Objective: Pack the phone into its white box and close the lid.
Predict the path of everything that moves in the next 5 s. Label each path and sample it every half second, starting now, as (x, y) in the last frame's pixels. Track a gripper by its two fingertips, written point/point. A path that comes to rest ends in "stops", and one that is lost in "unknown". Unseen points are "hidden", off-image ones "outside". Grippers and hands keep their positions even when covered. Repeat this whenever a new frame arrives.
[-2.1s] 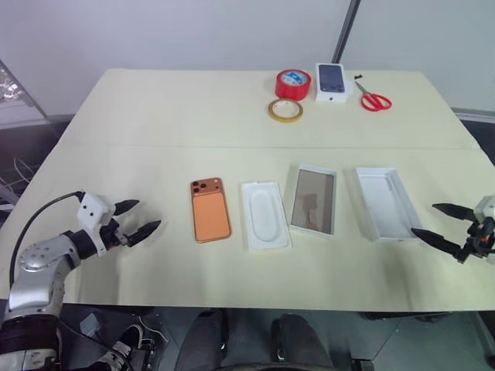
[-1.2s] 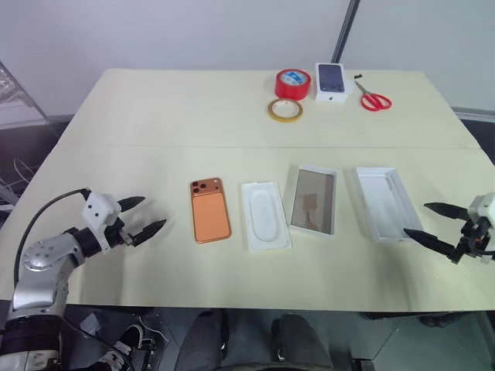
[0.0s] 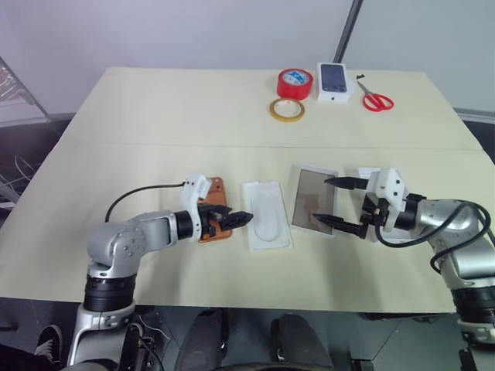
white moulded insert tray: (265, 216) (267, 216) (271, 217) (265, 207) (260, 195) (264, 187) (280, 195) (283, 203) stops
white box base with brown interior: (313, 200) (313, 200) (313, 200) (313, 200) (309, 201) (286, 206) stops
left gripper: (233, 209)/(253, 216) (259, 212)/(265, 211) (254, 214)/(258, 213) (249, 205)/(252, 203) (244, 194)/(247, 193) (247, 187)/(250, 185) (262, 193)/(265, 192) (267, 191)/(273, 189) (236, 175)/(243, 175) (204, 185)/(214, 190) (198, 196)/(206, 197)
right gripper: (324, 181)/(312, 215) (324, 184)/(312, 218) (323, 184)/(311, 218) (314, 206)/(307, 226) (301, 229)/(298, 235) (278, 233)/(278, 246) (326, 221)/(322, 239) (324, 198)/(317, 215) (292, 195)/(291, 198) (277, 207)/(277, 209) (277, 202)/(277, 204)

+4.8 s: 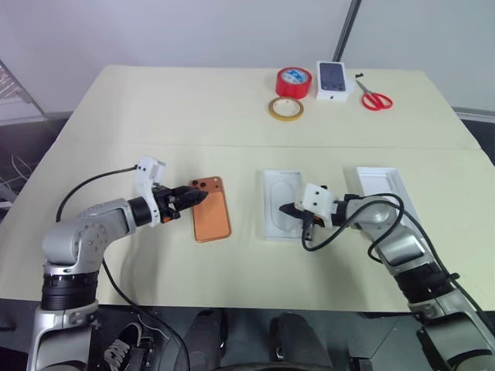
orange phone: (210, 209) (211, 209) (211, 209) (214, 208) (213, 205) (211, 203) (212, 199) (214, 196) (219, 192) (220, 189) (224, 190)
white moulded insert tray: (284, 205) (284, 205) (284, 205) (282, 207) (280, 207) (277, 206) (280, 206) (280, 205) (272, 200) (262, 197) (264, 202)
white box base with brown interior: (285, 206) (285, 206) (285, 206) (282, 208) (280, 209) (277, 208) (280, 207) (280, 206) (273, 201) (262, 198) (265, 203)
left gripper: (200, 191)/(208, 193) (196, 201)/(203, 201) (195, 207)/(203, 205) (201, 210)/(210, 207) (214, 207)/(223, 202) (212, 205)/(215, 203) (214, 202)/(218, 200) (216, 199)/(220, 196) (220, 195)/(223, 193) (221, 192)/(224, 189) (226, 193)/(229, 191)
right gripper: (279, 207)/(279, 209) (271, 198)/(271, 199) (247, 200)/(247, 202) (232, 202)/(232, 204) (230, 202)/(230, 204) (233, 203)/(233, 208) (263, 216)/(263, 234) (281, 226)/(281, 248) (273, 226)/(272, 235) (258, 222)/(258, 242) (251, 209)/(249, 231)

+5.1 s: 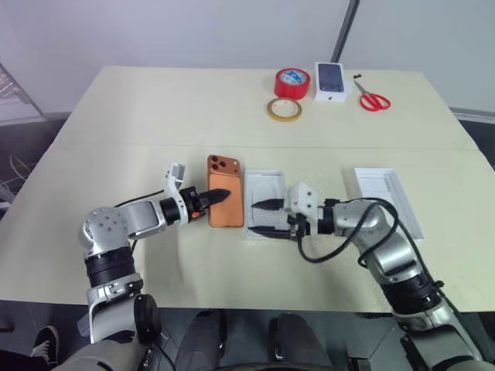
orange phone: (225, 191) (239, 195) (253, 198) (266, 201) (265, 204) (286, 204) (315, 206) (328, 207) (323, 205) stops
white moulded insert tray: (265, 203) (265, 203) (265, 203) (265, 203) (265, 203) (286, 205) (316, 207) (329, 208) (323, 206) stops
white box base with brown interior: (266, 205) (266, 205) (266, 205) (266, 205) (266, 205) (287, 206) (316, 209) (329, 209) (323, 207) stops
white box lid with orange phone picture: (388, 204) (388, 204) (388, 204) (388, 204) (388, 204) (396, 207) (401, 210) (401, 210) (399, 207) stops
left gripper: (227, 194)/(230, 192) (240, 194)/(244, 192) (253, 194)/(257, 192) (261, 196)/(273, 189) (245, 199)/(248, 196) (264, 201)/(266, 200) (289, 206)/(292, 205) (299, 197)/(302, 196) (285, 183)/(288, 182) (233, 165)/(247, 193) (233, 180)/(244, 213)
right gripper: (251, 206)/(247, 228) (267, 197)/(266, 212) (284, 188)/(284, 195) (298, 182)/(298, 184) (289, 181)/(290, 182) (308, 189)/(308, 191) (334, 196)/(334, 199) (348, 200)/(348, 202) (354, 192)/(353, 194) (387, 182)/(360, 202) (378, 202)/(355, 212)

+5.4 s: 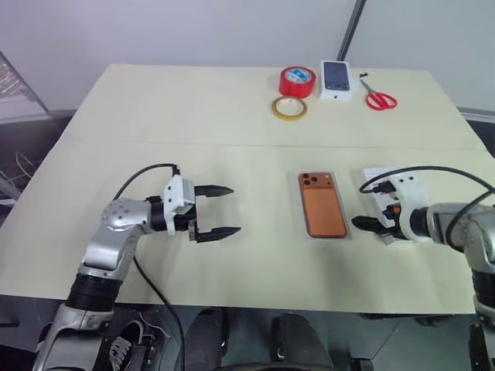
white box lid with orange phone picture: (398, 206) (394, 202) (369, 171) (324, 185) (283, 204) (300, 196) (307, 194) (309, 195) (313, 196) (321, 198) (329, 201)
left gripper: (234, 191)/(241, 228) (232, 196)/(242, 231) (232, 190)/(243, 224) (239, 181)/(252, 212) (251, 182)/(261, 199) (278, 190)/(280, 194) (281, 193)/(282, 194) (272, 187)/(273, 189) (274, 188)/(275, 190) (287, 194)/(288, 195) (301, 199)/(301, 201)
right gripper: (371, 218)/(351, 220) (373, 212)/(366, 213) (356, 176)/(353, 176) (317, 190)/(315, 189) (282, 209)/(279, 207) (305, 189)/(302, 187) (325, 183)/(324, 180) (333, 182)/(332, 180) (338, 183)/(336, 181) (344, 187)/(343, 186) (351, 192)/(350, 191)

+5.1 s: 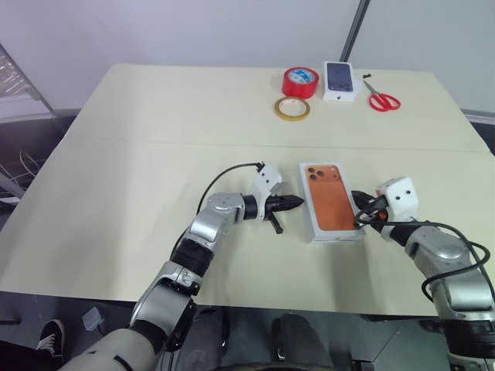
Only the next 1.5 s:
left gripper: (303, 200)/(304, 202) (300, 199)/(301, 201) (303, 187)/(304, 189) (310, 174)/(311, 175)
right gripper: (352, 193)/(351, 192) (351, 192)/(350, 190) (347, 186)/(346, 185) (339, 187)/(338, 185)

